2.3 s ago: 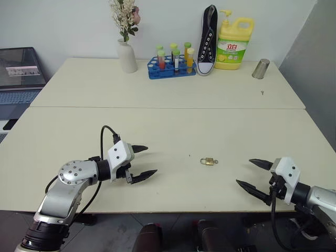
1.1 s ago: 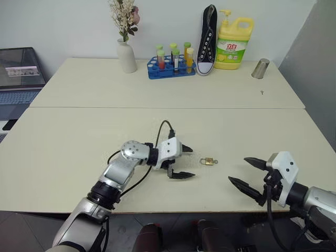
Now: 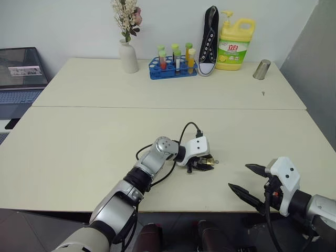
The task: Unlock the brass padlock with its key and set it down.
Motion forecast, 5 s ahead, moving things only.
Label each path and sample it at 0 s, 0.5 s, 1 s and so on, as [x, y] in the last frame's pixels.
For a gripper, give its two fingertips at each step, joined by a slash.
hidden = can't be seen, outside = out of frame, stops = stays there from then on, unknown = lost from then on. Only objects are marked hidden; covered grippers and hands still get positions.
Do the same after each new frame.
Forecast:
brass padlock: [208, 161] [200, 161] [178, 146] [165, 137] [168, 141] [171, 144] [171, 146] [171, 147] stops
small metal key: [215, 162] [207, 161] [186, 145] [174, 136] [178, 141] [180, 144] [180, 145] [180, 147] stops
left gripper: [213, 157]/[214, 168] [204, 158]/[205, 165] [183, 142]/[184, 150] [171, 133]/[172, 140] [174, 136]/[175, 143] [177, 139]/[177, 147] [177, 141]/[177, 148] [176, 142]/[176, 150] stops
right gripper: [245, 165]/[228, 183] [239, 162]/[224, 183] [224, 151]/[212, 174] [201, 139]/[193, 160] [185, 135]/[179, 155] [181, 139]/[176, 153] [180, 145]/[178, 150] [178, 149]/[178, 150] [177, 149]/[177, 150] [182, 147]/[179, 159] [179, 143]/[173, 160]

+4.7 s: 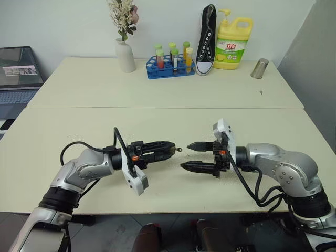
brass padlock: [169, 150] [170, 149] [170, 150] [171, 149] [175, 148] [182, 142] [181, 138] [182, 137] [183, 136] [184, 137] [183, 139]
small metal key: [178, 150] [178, 149] hidden hidden hidden hidden hidden hidden hidden [191, 144] [190, 146]
left gripper: [175, 144]/[174, 152] [175, 144]/[175, 152] [175, 145]/[175, 153] [176, 144]/[176, 152] [174, 140]/[175, 162] [164, 113]/[165, 115] [175, 134]/[175, 136] [179, 138]/[179, 140] [179, 139]/[179, 141] [178, 137]/[179, 138] [180, 128]/[180, 130]
right gripper: [186, 147]/[180, 165] [174, 140]/[167, 156] [172, 145]/[169, 151] [172, 145]/[171, 150] [177, 146]/[176, 149] [185, 140]/[183, 143] [184, 136]/[182, 140] [186, 135]/[184, 139] [186, 134]/[185, 138] [187, 135]/[185, 139] [186, 137]/[184, 141]

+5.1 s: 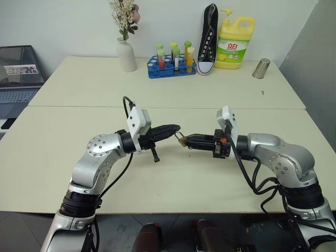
left gripper: [180, 127]/[181, 128] [178, 136]/[179, 138] [182, 140]/[183, 141] [181, 136]/[181, 138] [172, 137]/[172, 138] [179, 138]/[179, 139] [183, 138]/[184, 140] [181, 140]/[181, 142] [182, 148]/[183, 149] [185, 145]/[185, 146] [188, 141]/[188, 143]

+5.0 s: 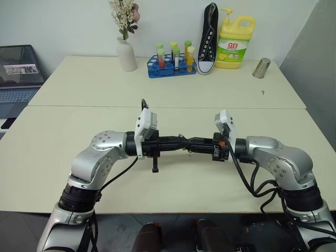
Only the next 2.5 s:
brass padlock: [184, 143] [184, 145] [184, 159] [184, 169] [183, 165] [183, 165]
small metal key: [190, 150] [189, 152] [191, 165] [191, 173] [190, 168] [190, 168]
left gripper: [188, 141]/[188, 143] [186, 138]/[187, 140] [170, 149]/[168, 165] [159, 159]/[156, 189] [159, 155]/[160, 183] [158, 151]/[161, 176]
right gripper: [185, 141]/[184, 145] [185, 143]/[184, 147] [186, 157]/[185, 161] [188, 163]/[186, 170] [197, 153]/[192, 170] [208, 154]/[202, 178]

